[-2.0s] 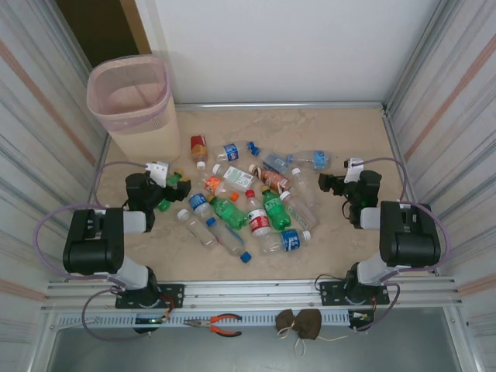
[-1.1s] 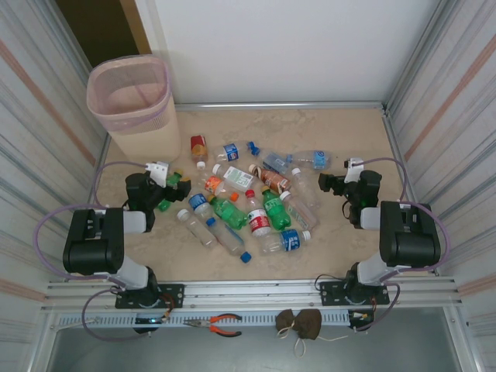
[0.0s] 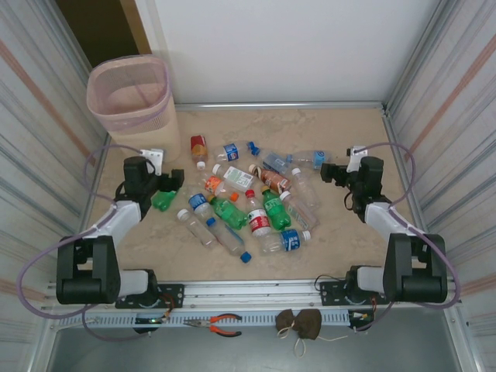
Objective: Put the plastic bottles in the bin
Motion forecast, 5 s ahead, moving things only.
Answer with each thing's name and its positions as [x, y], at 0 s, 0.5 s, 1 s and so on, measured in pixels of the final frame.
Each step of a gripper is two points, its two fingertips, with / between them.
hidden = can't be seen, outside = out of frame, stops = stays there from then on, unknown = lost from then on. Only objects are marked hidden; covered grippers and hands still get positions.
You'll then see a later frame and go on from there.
green bottle with yellow cap: [168, 191] [168, 191] [170, 193] [170, 188] [168, 179] [158, 129] [141, 75] [141, 73] [142, 88] [143, 105] [143, 120]
cream bin with pink liner: [135, 110] [135, 110] [135, 110] [135, 110] [135, 110] [135, 110] [135, 110] [135, 110] [135, 111] [134, 112] [133, 122]
robot's left gripper: [156, 168]/[180, 171] [158, 176]/[178, 179] [163, 193]/[180, 197] [164, 196]/[179, 200] [162, 183]/[176, 187] [151, 139]/[166, 142] [134, 85]/[150, 86] [135, 80]/[148, 80] [139, 103]/[151, 102] [141, 126]/[153, 125] [139, 139]/[151, 138]
robot's right gripper: [326, 164]/[352, 164] [317, 169]/[342, 169] [315, 171]/[340, 170] [316, 171]/[341, 170] [319, 167]/[344, 168] [322, 163]/[348, 163] [326, 160]/[354, 161] [325, 163]/[353, 164] [323, 165]/[351, 165] [321, 165]/[348, 165] [312, 168]/[339, 166]

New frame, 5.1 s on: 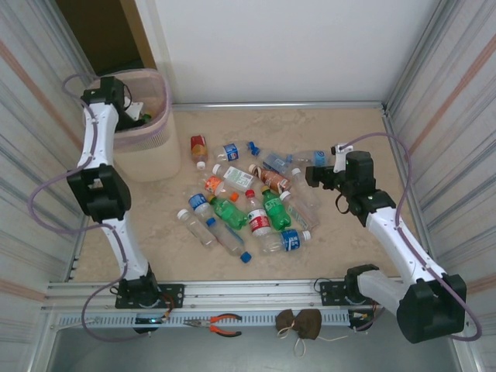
clear round bottle with white cap: [305, 189] [305, 189] [305, 189] [305, 189] [306, 189] [307, 190] [309, 174] [311, 150] [303, 138] [295, 128] [288, 122]
robot's left gripper: [139, 142]/[151, 141] [137, 150]/[150, 150] [136, 144]/[155, 143] [137, 137]/[156, 136] [138, 124]/[157, 122] [145, 120]/[163, 119] [150, 111]/[164, 110] [188, 103]/[200, 110] [245, 114]/[252, 131] [280, 119]/[283, 139] [291, 132]/[290, 150]
robot's right gripper: [310, 168]/[337, 166] [305, 170]/[331, 167] [307, 171]/[331, 172] [298, 176]/[317, 175] [294, 182]/[311, 180] [294, 186]/[309, 183] [299, 180]/[313, 177] [301, 144]/[317, 143] [296, 115]/[308, 112] [285, 113]/[297, 107] [284, 113]/[295, 106]

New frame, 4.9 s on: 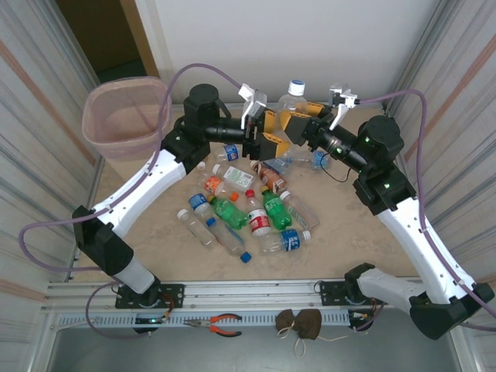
clear round bottle with white cap: [288, 121] [288, 123] [283, 121] [249, 102] [192, 85] [178, 99] [163, 113] [154, 123] [153, 129] hidden hidden
robot's left gripper: [288, 128]/[288, 147] [292, 136]/[290, 150] [290, 136]/[289, 150] [254, 113]/[260, 125] [181, 99]/[194, 103] [146, 111]/[160, 112] [151, 136]/[164, 135] [157, 150]/[169, 148] [155, 150]/[171, 148] [155, 146]/[171, 144] [149, 128]/[167, 126]
robot's right gripper: [284, 112]/[295, 106] [285, 115]/[296, 108] [292, 117]/[309, 106] [312, 121]/[335, 111] [311, 127]/[336, 120] [310, 129]/[336, 123] [310, 129]/[336, 123] [310, 130]/[336, 125] [305, 140]/[331, 137] [302, 157]/[324, 156] [293, 180]/[312, 176]

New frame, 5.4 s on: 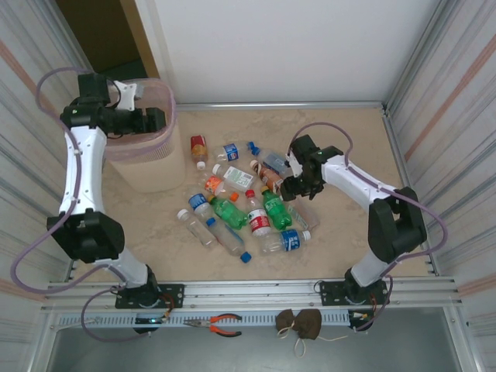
clear square bottle with white cap: [301, 211] [308, 209] [316, 207] [318, 206] [320, 204] [318, 184] [302, 158] [299, 145] [298, 144] [298, 144] [268, 133]
robot's left gripper: [147, 122]/[165, 120] [139, 114]/[158, 111] [141, 110]/[159, 109] [150, 118]/[166, 117] [157, 117]/[174, 117] [190, 117]/[204, 124] [244, 126]/[258, 142] [280, 138]/[293, 156] [293, 135]/[305, 152] [299, 136]/[307, 149] [300, 139]/[308, 152]
robot's right gripper: [287, 196]/[303, 191] [286, 204]/[299, 199] [307, 194]/[319, 193] [307, 189]/[321, 189] [308, 190]/[319, 190] [311, 164]/[322, 164] [297, 130]/[309, 130] [299, 115]/[312, 115] [299, 115]/[312, 115] [299, 115]/[312, 115] [297, 115]/[318, 116]

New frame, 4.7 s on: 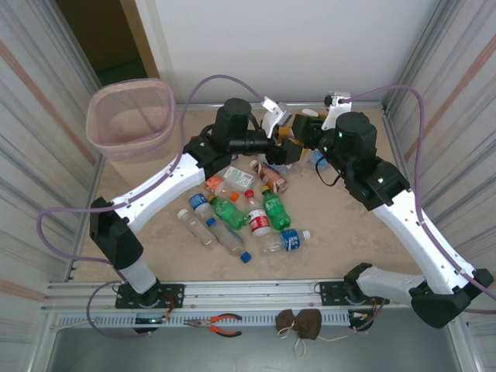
clear square bottle with white cap: [298, 144] [248, 126] [199, 109] [158, 98] [157, 113] [157, 132] [152, 133] hidden hidden hidden hidden
robot's left gripper: [299, 137]/[307, 149] [293, 137]/[302, 149] [225, 103]/[238, 111] [149, 91]/[163, 92] [149, 113]/[162, 112] [157, 143]/[170, 140] [158, 154]/[172, 151] [156, 154]/[173, 149] [151, 132]/[169, 129] [148, 122]/[166, 119] [146, 114]/[163, 113]
robot's right gripper: [299, 115]/[312, 115] [304, 113]/[327, 115] [319, 114]/[343, 116] [321, 114]/[345, 116] [321, 116]/[345, 118] [321, 118]/[345, 120] [322, 120]/[346, 122] [318, 123]/[342, 125] [319, 133]/[341, 134] [312, 150]/[329, 142] [297, 153]/[308, 141]

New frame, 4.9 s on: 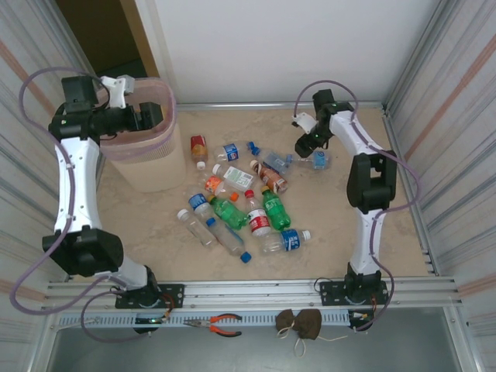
clear bottle with blue label and cap: [310, 160] [317, 164] [323, 169] [328, 175] [329, 176] [329, 176] [329, 176] [326, 169] [320, 151] [293, 144] [282, 140]
robot's left gripper: [146, 115]/[163, 113] [149, 116]/[166, 114] [155, 121]/[171, 118] [156, 120]/[172, 118] [157, 121]/[173, 119] [157, 120]/[172, 118] [158, 122]/[173, 119] [164, 120]/[179, 120] [202, 114]/[214, 124] [246, 124]/[258, 138] [270, 129]/[281, 141]
robot's right gripper: [301, 152]/[313, 141] [299, 163]/[310, 152] [313, 170]/[326, 166] [310, 154]/[325, 150] [312, 159]/[323, 156] [313, 160]/[322, 157] [314, 160]/[322, 158] [317, 157]/[323, 155] [318, 125]/[325, 124] [291, 108]/[299, 108] [287, 101]/[295, 101]

